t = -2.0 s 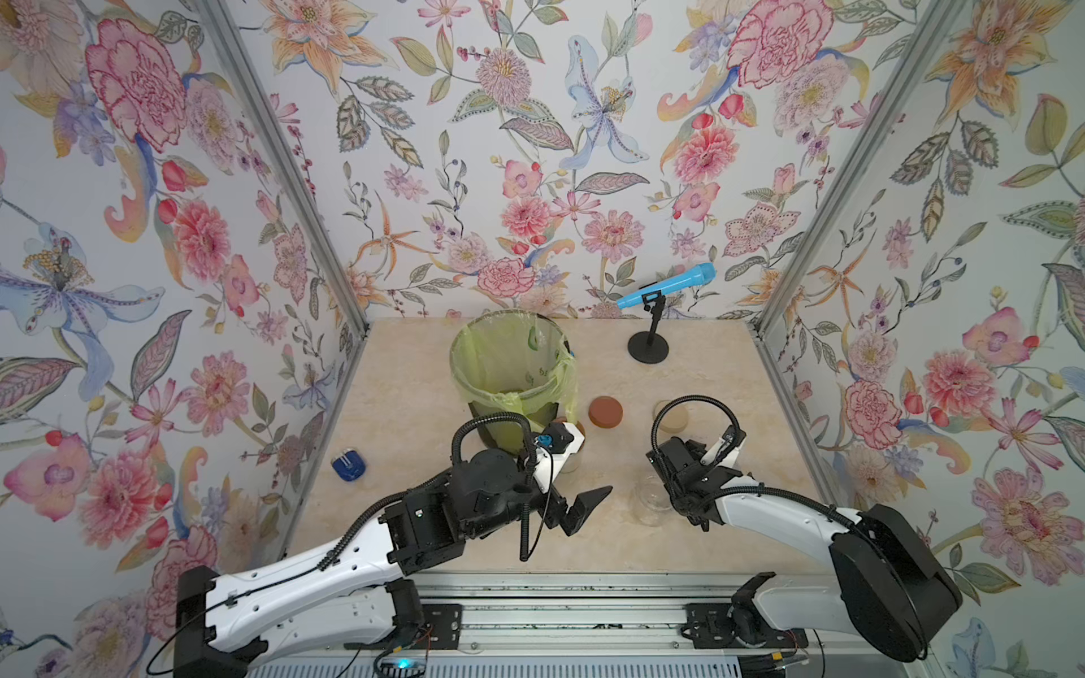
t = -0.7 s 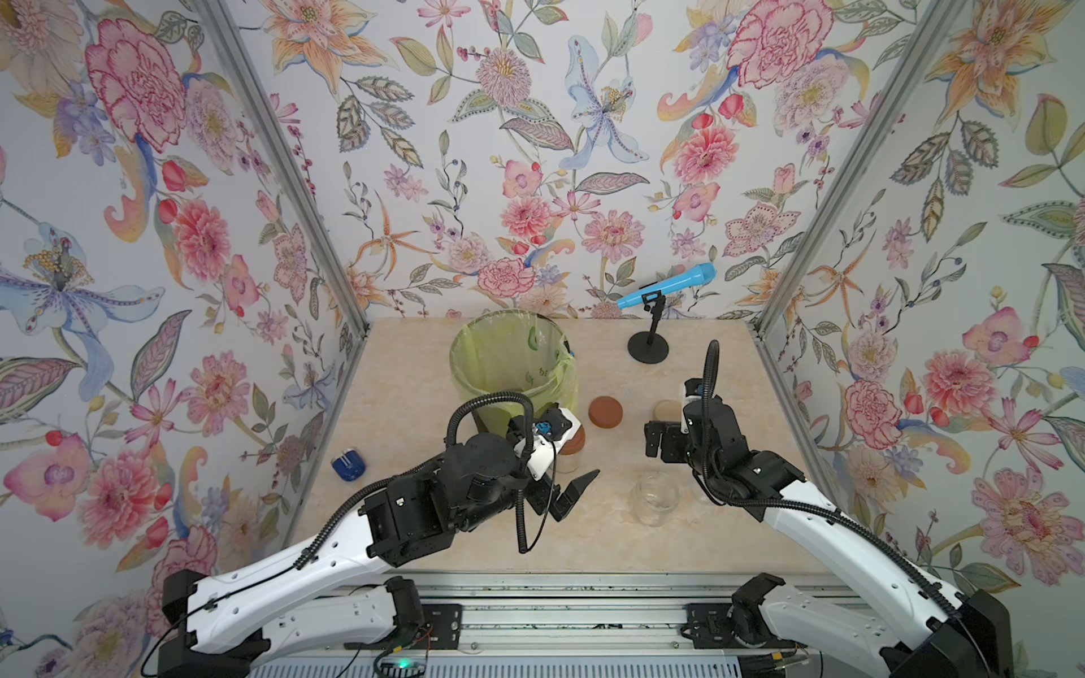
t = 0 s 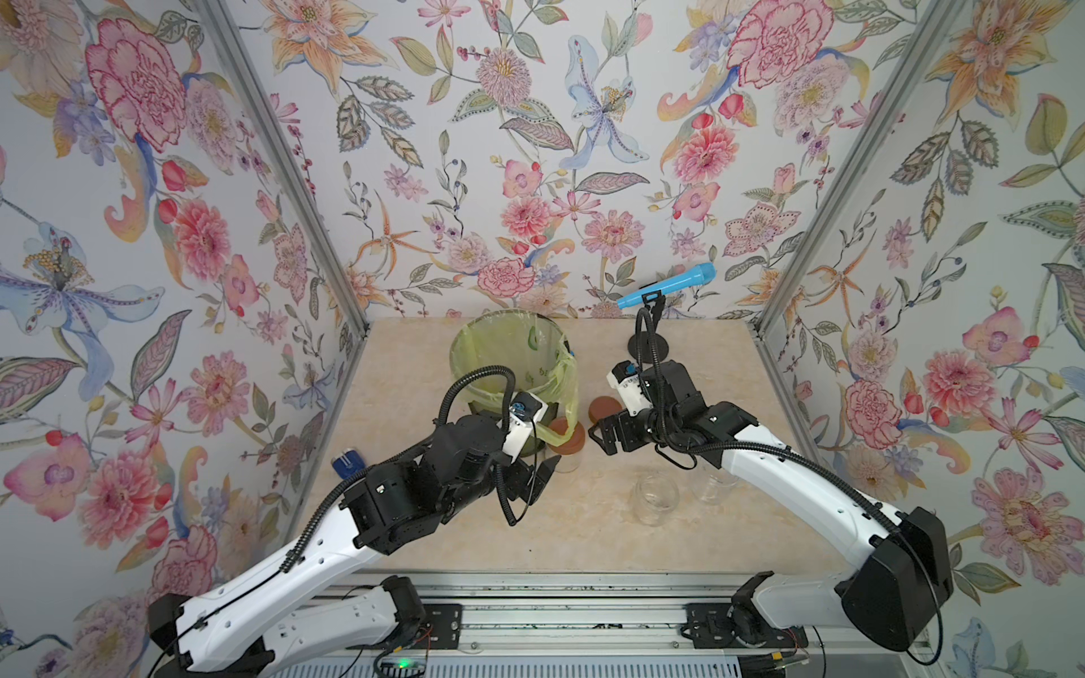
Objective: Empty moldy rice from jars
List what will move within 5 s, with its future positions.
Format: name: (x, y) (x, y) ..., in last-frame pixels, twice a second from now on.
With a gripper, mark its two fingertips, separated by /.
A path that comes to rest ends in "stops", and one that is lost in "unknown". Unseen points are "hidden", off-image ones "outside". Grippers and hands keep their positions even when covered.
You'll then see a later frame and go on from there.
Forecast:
clear glass jar with rice: (563, 453) (563, 453) (563, 452) (564, 450) (567, 450) (581, 455) (586, 457) (592, 455) (598, 453) (608, 449) (613, 447)
reddish-brown jar lid: (568, 439) (568, 439) (567, 437) (566, 435) (567, 434) (581, 438) (588, 440) (593, 438) (601, 439) (612, 437) (618, 436)
robot's left gripper: (515, 421)/(558, 458) (487, 427)/(533, 458) (479, 437)/(525, 467) (476, 439)/(522, 467) (476, 441)/(521, 470) (484, 437)/(529, 465) (491, 436)/(535, 463) (489, 438)/(534, 465) (497, 441)/(539, 471) (503, 437)/(544, 469) (515, 433)/(554, 466)
robot's right gripper: (590, 434)/(626, 419) (556, 452)/(589, 431) (548, 449)/(580, 427) (547, 448)/(580, 427) (555, 449)/(584, 430) (571, 455)/(601, 437) (567, 449)/(601, 431) (577, 452)/(613, 435) (583, 444)/(621, 431) (590, 432)/(629, 422) (596, 439)/(636, 431)

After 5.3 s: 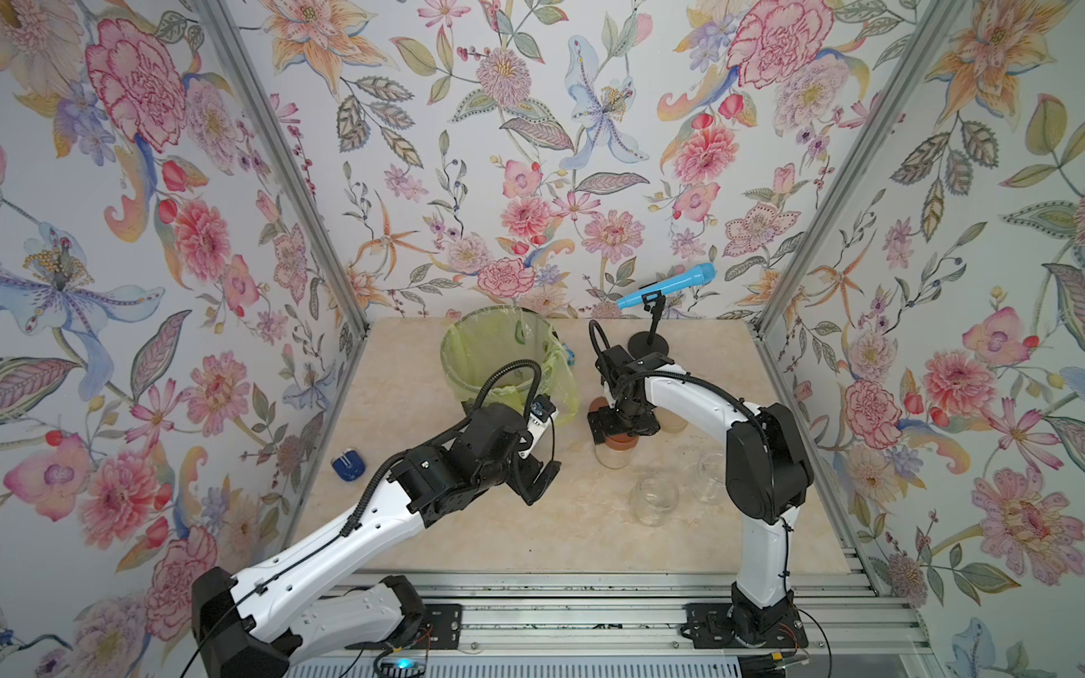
clear glass jar with rice: (615, 447) (617, 447) (615, 437) (612, 427) (606, 419) (595, 410) (577, 406) (562, 408) (554, 403) (547, 396) (537, 389)
reddish-brown jar lid: (621, 436) (624, 436) (623, 424) (621, 414) (618, 405) (609, 397) (593, 395) (577, 403) (568, 400) (561, 392) (550, 379)
robot's left gripper: (520, 431)/(558, 465) (530, 413)/(570, 447) (541, 398)/(580, 434) (548, 403)/(582, 445) (559, 402)/(589, 448) (559, 395)/(589, 441) (548, 384)/(581, 428) (545, 390)/(572, 429) (538, 388)/(567, 428) (532, 381)/(562, 419) (521, 375)/(553, 409)
robot's right gripper: (597, 442)/(636, 435) (600, 442)/(634, 436) (599, 444)/(634, 437) (595, 417)/(630, 411) (593, 414)/(629, 410) (571, 396)/(605, 393) (552, 400)/(582, 399) (534, 411)/(560, 405) (527, 410)/(554, 403) (521, 405)/(551, 396) (522, 404)/(552, 394)

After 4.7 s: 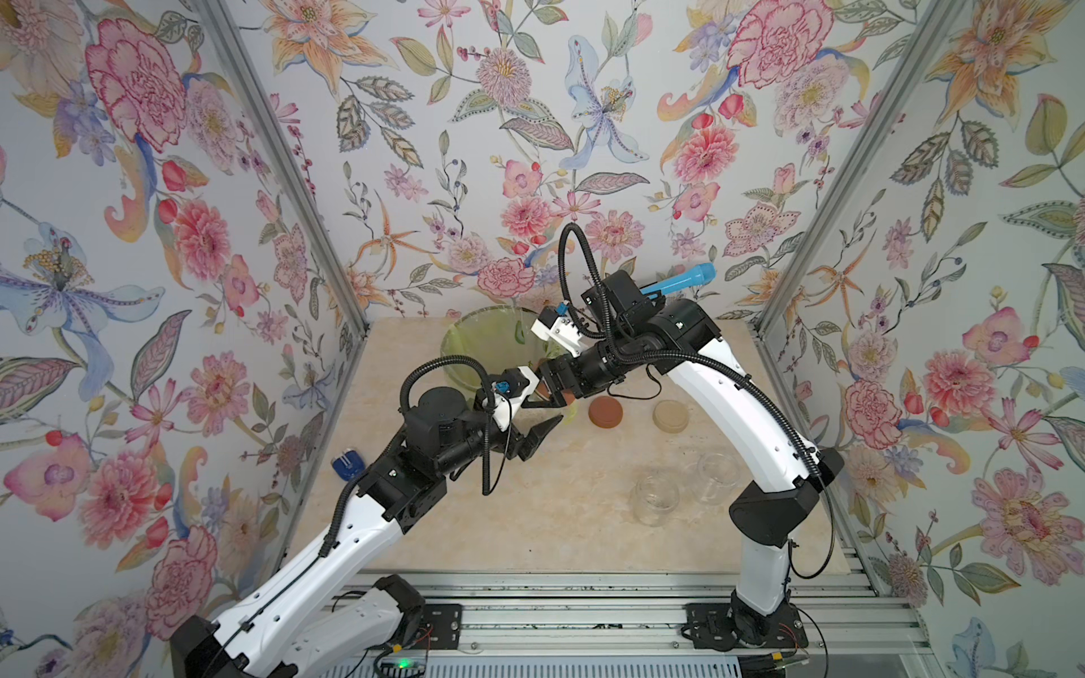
clear glass jar with rice: (544, 393) (533, 386) (525, 380) (519, 374) (521, 367) (520, 362) (519, 360) (518, 358) (518, 357) (525, 356) (527, 356)
reddish-brown jar lid: (558, 388) (545, 373) (540, 365) (530, 356) (534, 348) (532, 342) (527, 337) (526, 335) (531, 333) (541, 328) (554, 323)
robot's left gripper: (528, 379)/(559, 415) (515, 370)/(548, 401) (514, 372)/(548, 397) (504, 365)/(541, 386) (499, 357)/(538, 377) (499, 350)/(538, 369) (499, 348)/(538, 367) (498, 348)/(538, 367) (505, 351)/(542, 373) stops
robot's right gripper: (521, 405)/(551, 395) (523, 406)/(552, 396) (527, 411)/(554, 399) (522, 388)/(554, 379) (525, 356)/(561, 354) (512, 340)/(550, 340) (497, 333)/(536, 333) (499, 333)/(531, 332) (507, 337)/(532, 335) (521, 333)/(538, 329) (531, 319)/(552, 315)

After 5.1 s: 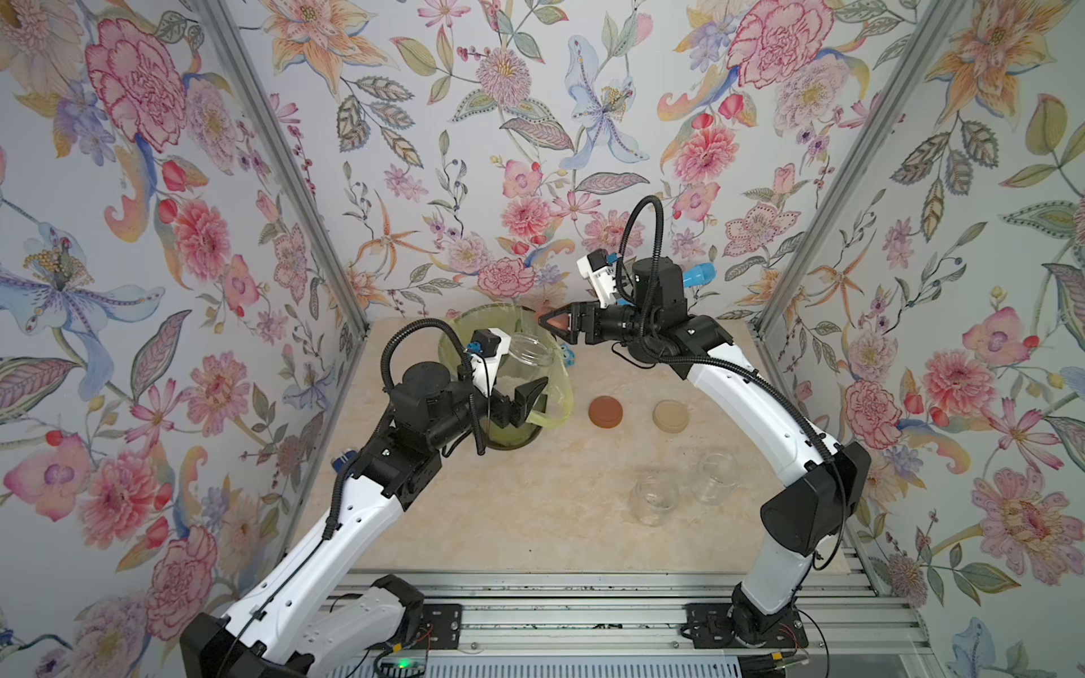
clear glass jar with rice: (527, 356) (529, 358) (530, 357) (530, 355) (526, 353) (522, 352) (520, 351) (518, 351) (511, 344) (501, 335) (493, 326)
reddish-brown jar lid: (558, 322) (617, 341) (656, 360) (688, 378) (701, 390) (714, 403) (719, 414) stops
robot's left gripper: (510, 354)/(546, 379) (513, 355)/(547, 382) (516, 354)/(550, 380) (516, 354)/(550, 380) (514, 353)/(547, 380) (510, 347)/(543, 373) (506, 345)/(539, 371) (506, 345)/(538, 371) (501, 344)/(533, 372) (484, 332)/(516, 357) (478, 327)/(508, 348)
robot's right gripper: (541, 320)/(563, 317) (601, 339)/(627, 340) (643, 366)/(672, 372) (680, 376)/(712, 387) (704, 391)/(737, 402) (706, 400)/(740, 409) (702, 392)/(742, 401) (665, 371)/(706, 377) (615, 350)/(652, 355) (582, 322)/(612, 328) (533, 331)/(559, 334)

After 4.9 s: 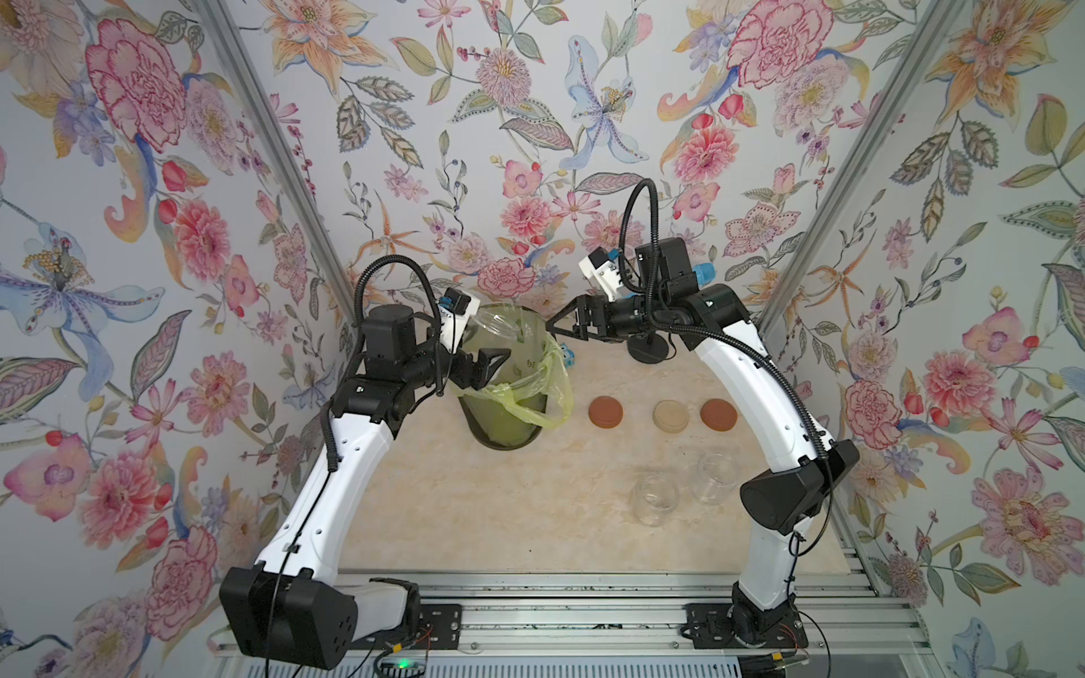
clear glass jar with rice: (493, 327) (491, 322) (491, 321) (494, 323) (496, 325) (503, 322) (512, 319) (523, 312) (541, 302) stops
robot's left gripper: (477, 329)/(508, 352) (480, 324)/(510, 341) (479, 327)/(509, 341) (483, 328)/(513, 343) (490, 330)/(520, 346) (481, 329)/(518, 349) (480, 318)/(518, 342) (481, 317)/(520, 344) (483, 312)/(522, 343) (501, 309)/(535, 344) (505, 305)/(537, 339)
robot's right gripper: (547, 326)/(572, 330) (514, 324)/(539, 328) (498, 324)/(526, 331) (482, 327)/(510, 332) (482, 328)/(507, 333) (481, 330)/(505, 334) (501, 313)/(526, 325) (516, 290)/(540, 313) (541, 272)/(558, 307) (539, 277)/(552, 316) (538, 277)/(549, 317)

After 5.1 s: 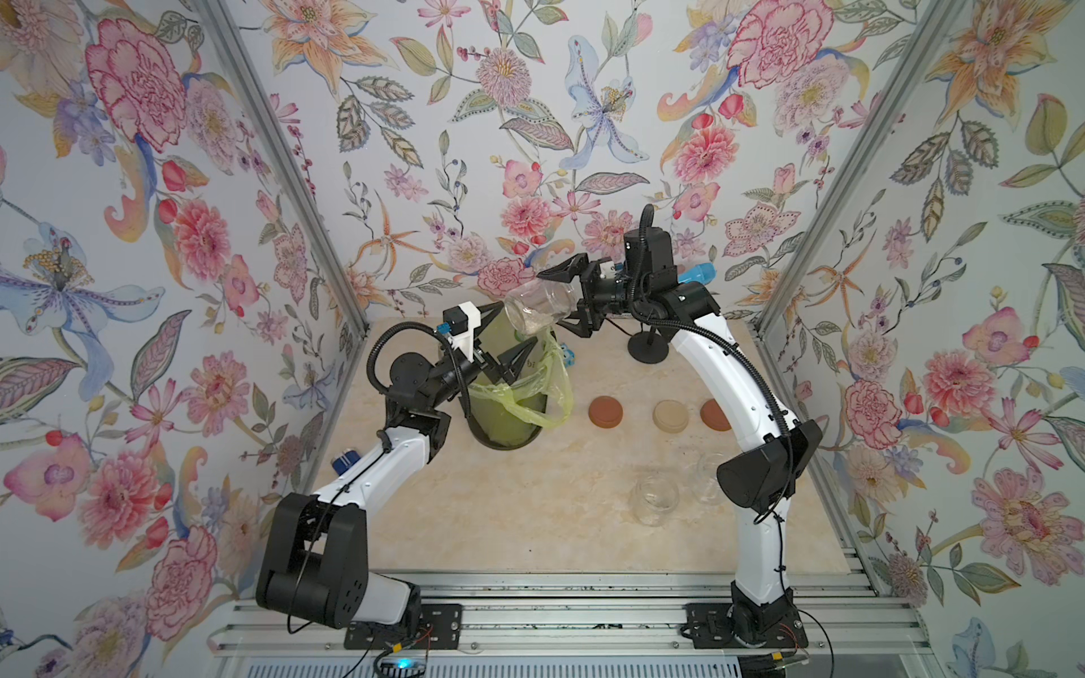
clear glass jar with rice: (539, 305) (524, 312) (508, 324) (505, 325) (502, 324) (499, 321) (492, 321) (487, 321) (480, 318) (476, 316) (471, 315)
robot's left gripper: (505, 305)/(537, 339) (489, 311)/(526, 344) (484, 318)/(517, 350) (484, 315)/(513, 346) (482, 314)/(510, 342) (479, 314)/(508, 341) (476, 321)/(506, 342) (468, 318)/(502, 336) (460, 313)/(497, 327) (453, 309)/(492, 319) (444, 305)/(486, 312)
robot's right gripper: (537, 277)/(549, 317) (520, 287)/(534, 326) (502, 300)/(517, 339) (496, 302)/(512, 341) (494, 300)/(510, 340) (494, 296)/(511, 340) (510, 291)/(528, 330) (512, 303)/(535, 331) (510, 313)/(541, 324) (511, 320)/(546, 319) (513, 328)/(549, 322)

